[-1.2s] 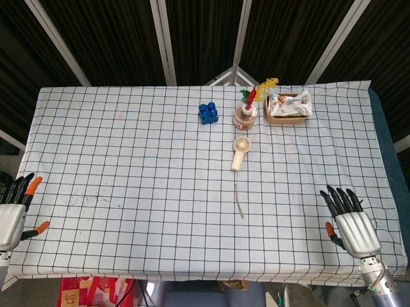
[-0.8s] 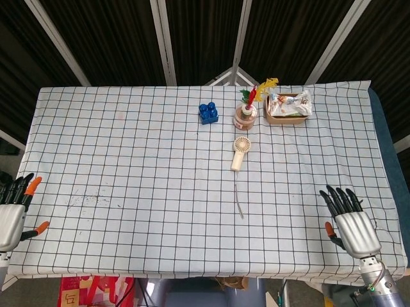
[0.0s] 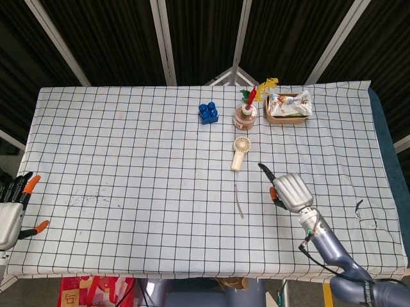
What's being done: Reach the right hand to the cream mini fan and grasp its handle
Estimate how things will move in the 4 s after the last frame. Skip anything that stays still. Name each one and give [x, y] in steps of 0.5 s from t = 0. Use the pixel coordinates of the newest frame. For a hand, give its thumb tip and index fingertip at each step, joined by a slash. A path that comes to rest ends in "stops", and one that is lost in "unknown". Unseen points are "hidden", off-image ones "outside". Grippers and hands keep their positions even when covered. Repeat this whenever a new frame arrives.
right robot hand: [272, 188]/[259, 164] [253, 178]/[242, 156] [251, 175]/[242, 154] [251, 174]/[244, 153] [250, 173]/[242, 152] [249, 175]/[240, 153] [249, 176]/[240, 153] [268, 182]/[260, 156] [293, 189]/[285, 159]

